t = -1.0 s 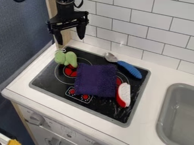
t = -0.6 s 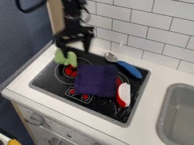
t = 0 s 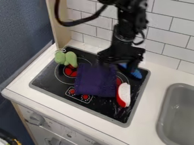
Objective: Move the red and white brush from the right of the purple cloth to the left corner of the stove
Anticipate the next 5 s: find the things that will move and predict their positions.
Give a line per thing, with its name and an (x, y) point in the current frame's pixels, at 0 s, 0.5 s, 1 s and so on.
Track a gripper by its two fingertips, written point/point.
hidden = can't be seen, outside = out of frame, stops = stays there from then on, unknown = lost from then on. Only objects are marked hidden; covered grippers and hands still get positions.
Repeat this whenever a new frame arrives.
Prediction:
red and white brush: (123, 95) (123, 95) (123, 95) (123, 95) (114, 89) (98, 72) (73, 70) (47, 74) (41, 74) stops
purple cloth: (96, 80) (96, 80) (96, 80) (96, 80) (93, 79) stops
black robot gripper: (103, 72)/(129, 74) (112, 87)/(138, 89) (113, 96)/(135, 98) (115, 101)/(132, 101) (106, 95)/(124, 95) (90, 79)/(107, 77) (66, 77)/(82, 74) (41, 81)/(55, 76) (35, 82)/(52, 76) (33, 78)/(55, 71) (31, 68)/(54, 60)

